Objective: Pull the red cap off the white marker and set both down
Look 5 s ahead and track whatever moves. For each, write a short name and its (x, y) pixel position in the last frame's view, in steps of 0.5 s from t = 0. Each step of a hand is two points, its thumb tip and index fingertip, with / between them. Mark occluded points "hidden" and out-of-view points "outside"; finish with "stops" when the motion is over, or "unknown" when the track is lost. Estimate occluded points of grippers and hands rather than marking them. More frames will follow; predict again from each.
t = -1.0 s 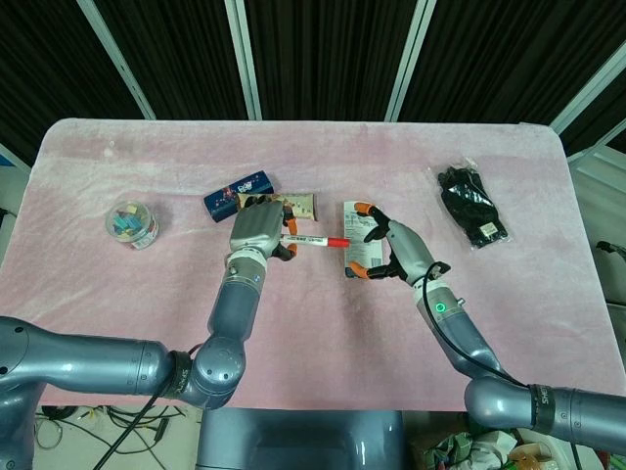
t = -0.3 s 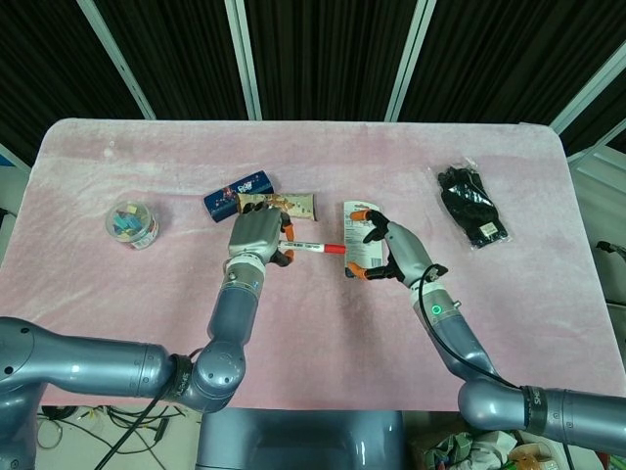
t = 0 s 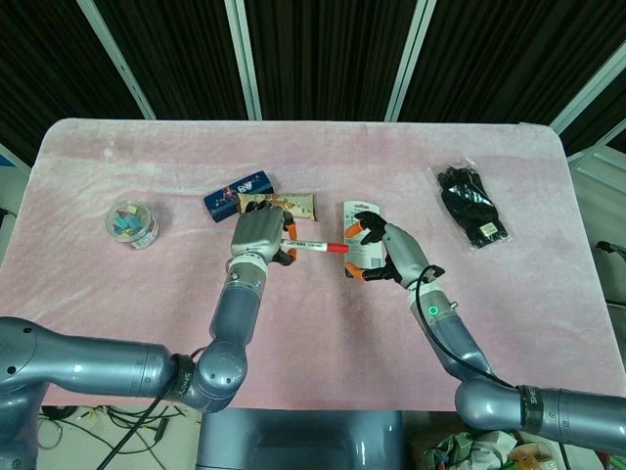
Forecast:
white marker body: (309, 246) (306, 246) (309, 248) (312, 249) (314, 248) (313, 248) (314, 249) (316, 250) (316, 249) (310, 248) (280, 248)
red marker cap: (337, 248) (335, 248) (337, 250) (341, 251) (342, 251) (341, 251) (342, 252) (344, 252) (348, 251) (358, 249) (389, 251)
left robot hand: (293, 249)/(293, 240) (291, 249)/(291, 240) (293, 251)/(293, 242) (297, 251)/(297, 243) (298, 251)/(298, 242) (297, 251)/(297, 242) (298, 252)/(298, 243) (300, 253)/(300, 245) (300, 252)/(300, 244) (294, 251)/(294, 242) (267, 251)/(267, 242)
right robot hand: (346, 263)/(346, 234) (340, 260)/(340, 240) (338, 259)/(339, 243) (341, 258)/(342, 242) (342, 257)/(343, 243) (341, 256)/(342, 246) (343, 256)/(344, 246) (345, 256)/(346, 247) (349, 255)/(351, 246) (359, 253)/(361, 245) (390, 255)/(392, 246)

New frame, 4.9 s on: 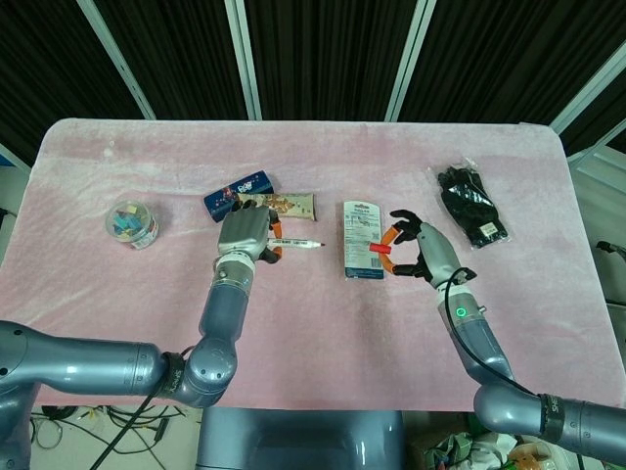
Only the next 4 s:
white marker body: (292, 243) (232, 266) (235, 276) (239, 284) (247, 279) (251, 275) stops
red marker cap: (380, 249) (424, 260) (404, 281) (391, 289) (387, 291) (385, 301) (384, 306) stops
left robot hand: (279, 247)/(279, 238) (218, 268)/(219, 259) (222, 278)/(223, 270) (225, 286)/(228, 268) (227, 287)/(230, 240) (212, 282)/(215, 217) (189, 279)/(192, 211) (140, 309)/(140, 241) (86, 344)/(73, 278)
right robot hand: (381, 253)/(383, 244) (424, 264)/(426, 256) (404, 285)/(406, 276) (392, 293)/(394, 284) (388, 296)/(390, 286) (380, 310)/(382, 283) (400, 311)/(414, 256) (505, 297)/(537, 234) (527, 334)/(554, 269)

